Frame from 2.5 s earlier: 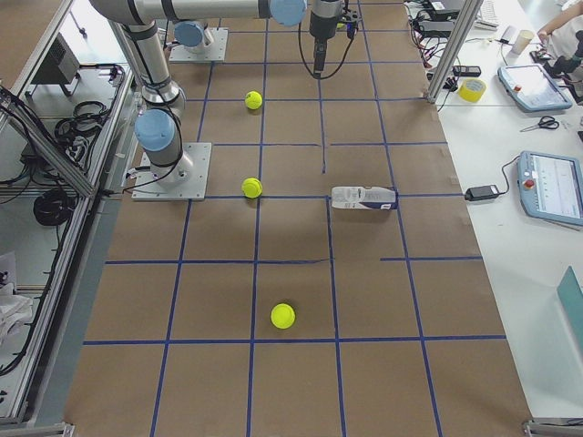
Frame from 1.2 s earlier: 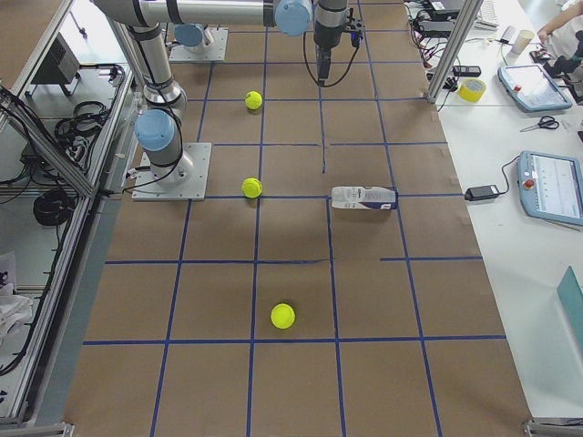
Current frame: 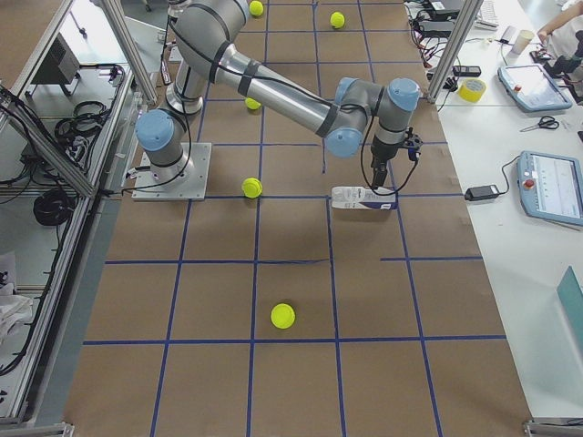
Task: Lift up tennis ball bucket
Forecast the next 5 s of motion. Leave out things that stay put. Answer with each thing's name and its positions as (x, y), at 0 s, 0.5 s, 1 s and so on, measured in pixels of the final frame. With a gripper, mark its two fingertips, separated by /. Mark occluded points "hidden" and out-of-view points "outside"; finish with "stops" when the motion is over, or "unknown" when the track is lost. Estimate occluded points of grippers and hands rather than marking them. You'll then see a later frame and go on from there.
white and blue tennis ball can: (364, 198) (364, 198) (364, 198) (364, 198) (364, 198) (364, 198) (365, 195) (368, 185) (370, 175) (371, 140) (367, 117)
robot's right gripper: (373, 165)/(373, 185) (376, 180)/(376, 201) (369, 187)/(371, 207) (364, 189)/(366, 210) (363, 191)/(366, 211) (363, 191)/(365, 212) (362, 193)/(365, 211) (364, 189)/(367, 207) (367, 175)/(371, 193) (369, 137)/(376, 153) (363, 107)/(376, 120)

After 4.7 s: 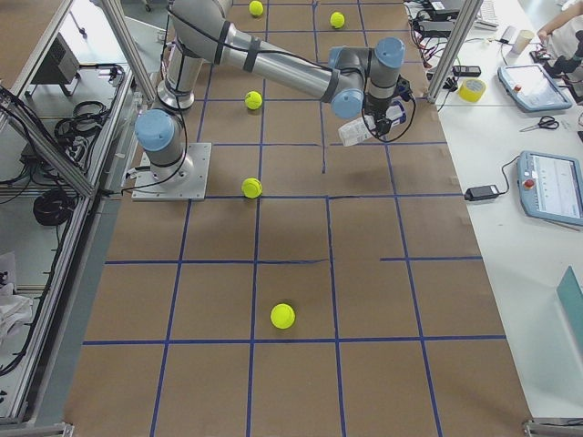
white and blue tennis ball can: (372, 125) (364, 112) (357, 100) (345, 93) (328, 90) (321, 89) (321, 89) (327, 90) (332, 91) stops
robot's left gripper: outside outside outside outside outside outside outside outside outside outside/(332, 1) (338, 24)/(338, 24)
robot's right gripper: (367, 123)/(377, 139) (360, 100)/(375, 111) (349, 82)/(367, 87) (340, 75)/(359, 75) (335, 72)/(356, 70) (332, 68)/(354, 69) (345, 66)/(368, 70) (343, 60)/(362, 71) (337, 67)/(346, 86) (330, 77)/(328, 97) (328, 64)/(321, 83)

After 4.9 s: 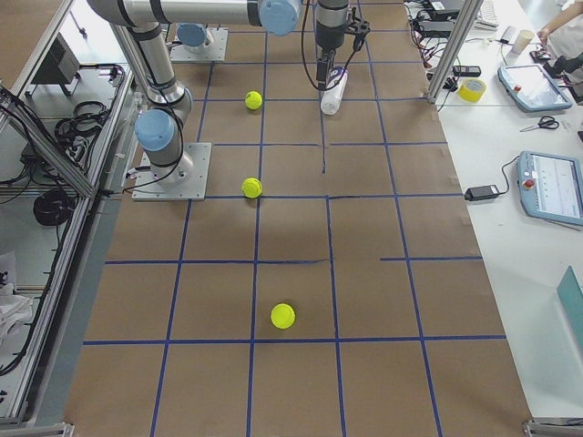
white and blue tennis ball can: (334, 91) (335, 91) (335, 91) (335, 92) (335, 94) (344, 81) (355, 66) (363, 54) (359, 54) (356, 54) (353, 55)
robot's left gripper: (337, 21)/(337, 22) (339, 47)/(339, 46) (340, 63)/(340, 60) (341, 71)/(341, 68) (341, 76)/(340, 73) (346, 72)/(346, 71) (364, 48)/(365, 48) (367, 35)/(367, 35) (364, 38)/(364, 38) (360, 42)/(360, 42) (357, 39)/(359, 47)
robot's right gripper: (329, 66)/(321, 85) (323, 52)/(315, 70) (319, 50)/(310, 68) (318, 51)/(310, 69) (322, 51)/(314, 69) stops

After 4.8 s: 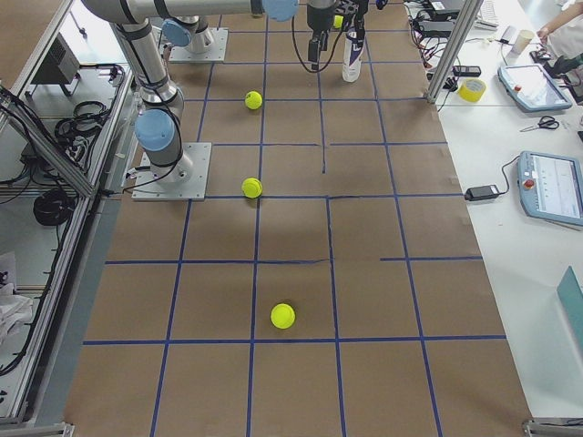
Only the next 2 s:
robot's left gripper: (359, 42)/(359, 45) (355, 31)/(358, 43) (351, 13)/(353, 25) outside/(337, 2) outside

